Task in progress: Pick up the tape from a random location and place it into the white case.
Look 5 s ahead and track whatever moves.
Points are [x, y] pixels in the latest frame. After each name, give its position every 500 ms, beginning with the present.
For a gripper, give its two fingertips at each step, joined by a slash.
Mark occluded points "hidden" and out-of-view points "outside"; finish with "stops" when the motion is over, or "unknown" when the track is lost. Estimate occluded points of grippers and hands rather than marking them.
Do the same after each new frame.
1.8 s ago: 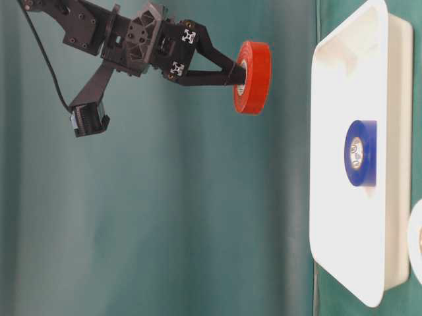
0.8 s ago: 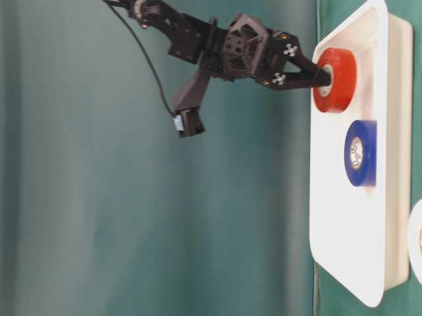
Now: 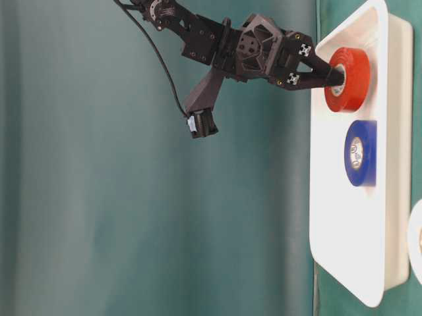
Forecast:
red tape roll: [347, 80] [355, 80] [361, 81] stops
robot's right gripper: [338, 92]/[330, 85] [323, 95]/[303, 78] [266, 87]/[250, 69] [272, 115]/[254, 101] [269, 120]/[249, 115] [188, 20]/[186, 36] outside outside stops

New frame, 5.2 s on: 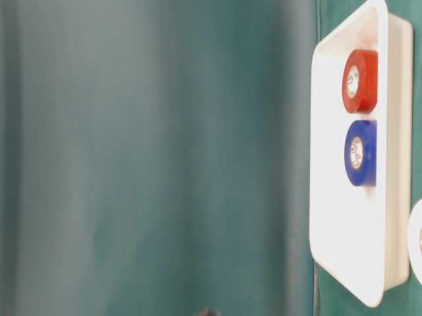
robot's left gripper: outside [206, 170]/[219, 197] [208, 145]/[214, 158] [195, 133]/[197, 142] [190, 122]/[189, 129] [190, 121]/[188, 128] [194, 119]/[195, 127] [306, 113]/[348, 120] [417, 111]/outside outside outside

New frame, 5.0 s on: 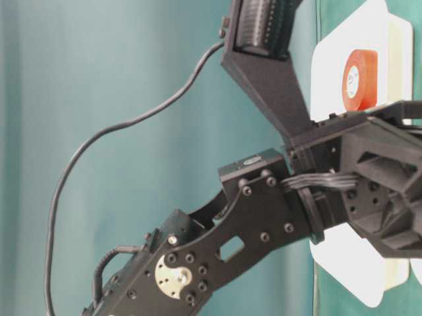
black tape roll: hidden hidden hidden hidden hidden [195, 125] [147, 134] [150, 135] [155, 139] [163, 156] [170, 192]
robot's left gripper: outside outside outside outside [296, 114]/[303, 117] [157, 121]/[155, 124] [137, 125]/[134, 129] [141, 127]/[138, 132] [143, 128]/[140, 133] [155, 146]/[154, 145] [160, 178]/[160, 175]

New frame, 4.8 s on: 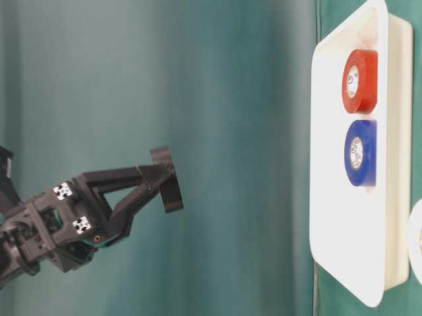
black tape roll: [167, 180] [177, 215] [183, 241] [183, 240] [183, 239] [183, 238] [206, 238] [262, 231] [312, 226] [343, 228] [359, 229]
robot's left gripper: [161, 168]/[160, 165] [170, 203]/[170, 200] [178, 230]/[179, 227] [178, 228]/[178, 226] [178, 228]/[178, 225] [177, 227]/[178, 225] [192, 228]/[192, 225] [267, 222]/[269, 219] [309, 212]/[313, 209] [352, 219]/[357, 216] [361, 218]/[367, 215]

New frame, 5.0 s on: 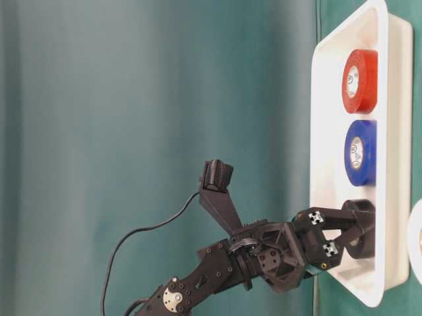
black tape roll: [359, 229] [363, 221] stops
robot's left gripper: [361, 218]/[367, 215] [346, 210]/[373, 195] [262, 211]/[275, 196] [225, 215]/[235, 203] [236, 205]/[250, 210] [208, 236]/[217, 248] [144, 311]/outside outside outside outside outside

